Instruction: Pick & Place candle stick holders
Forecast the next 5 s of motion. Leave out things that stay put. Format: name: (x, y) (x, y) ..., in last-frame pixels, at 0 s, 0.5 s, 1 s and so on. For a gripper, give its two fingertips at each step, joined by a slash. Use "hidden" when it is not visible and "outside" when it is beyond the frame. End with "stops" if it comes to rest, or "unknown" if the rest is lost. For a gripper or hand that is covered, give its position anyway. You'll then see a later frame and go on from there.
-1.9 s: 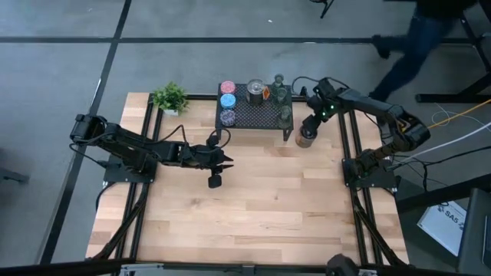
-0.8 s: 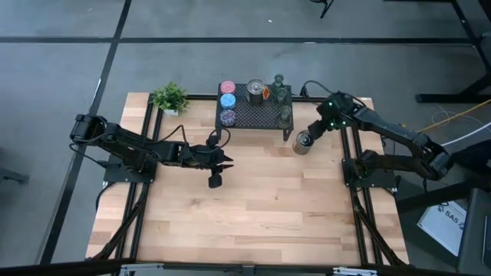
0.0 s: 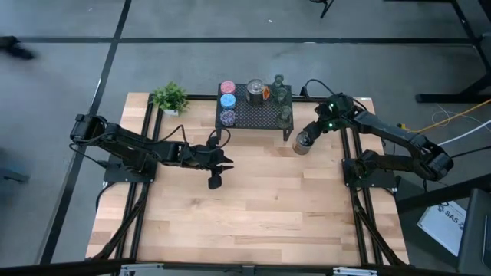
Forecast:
metal can with orange label: (302, 143) (304, 150) (308, 160) (308, 163) (308, 163) (308, 163) (308, 163) (308, 163) (308, 163) (296, 162) (282, 166)
robot's right gripper: (304, 130)/(307, 128) (302, 137)/(304, 135) (304, 149)/(306, 147) (307, 160)/(308, 156) (311, 173)/(309, 167) (322, 172)/(323, 167) (333, 167)/(333, 161) (324, 165)/(324, 159) (323, 161)/(322, 155) (311, 163)/(310, 157) (296, 166)/(295, 160)

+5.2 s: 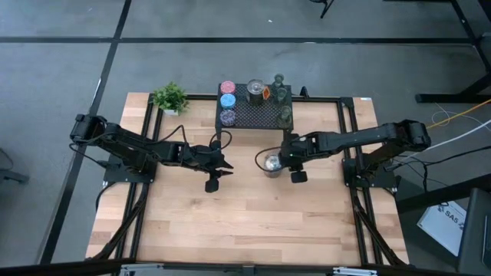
metal can with orange label: (272, 166) (257, 166) (250, 168) stops
robot's left gripper: (234, 169)/(233, 173) (234, 169)/(233, 173) (234, 169)/(233, 173) (234, 169)/(233, 173) (238, 172)/(237, 176) (240, 164)/(240, 170) (244, 163)/(244, 170) (250, 168)/(249, 175) (253, 166)/(252, 173) (250, 169)/(249, 176) (251, 172)/(249, 177)
robot's right gripper: (286, 166)/(285, 159) (270, 167)/(269, 160) (263, 171)/(262, 165) (277, 175)/(276, 168) (285, 178)/(283, 171) (290, 179)/(288, 172) (296, 177)/(294, 171) (300, 172)/(299, 165) (301, 164)/(301, 158) stops

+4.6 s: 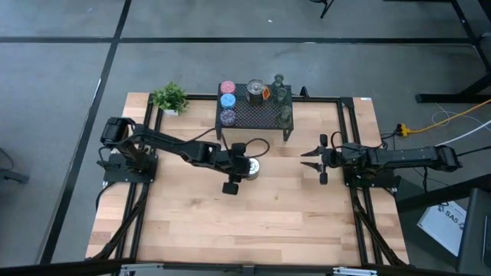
metal can with orange label: (250, 168) (251, 168) (252, 167) (252, 165) (252, 161) (259, 145) (260, 125) (259, 115) stops
robot's left gripper: (249, 171)/(248, 177) (251, 172)/(250, 177) (251, 173)/(251, 174) (252, 172)/(252, 172) (253, 170)/(253, 170) (259, 154)/(259, 154) (263, 130)/(263, 130) (258, 115)/(258, 115) stops

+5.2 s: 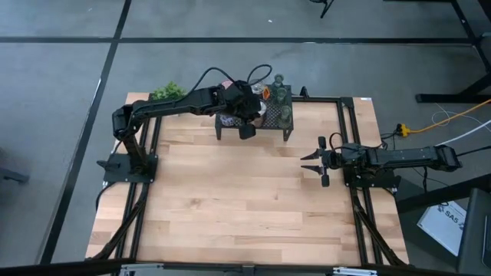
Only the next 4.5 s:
robot's left gripper: (259, 116)/(259, 116) (260, 112)/(261, 114) (257, 105)/(258, 110) (228, 121)/(229, 125) (205, 141)/(205, 143) (198, 144)/(198, 146) (197, 146)/(197, 147) stops

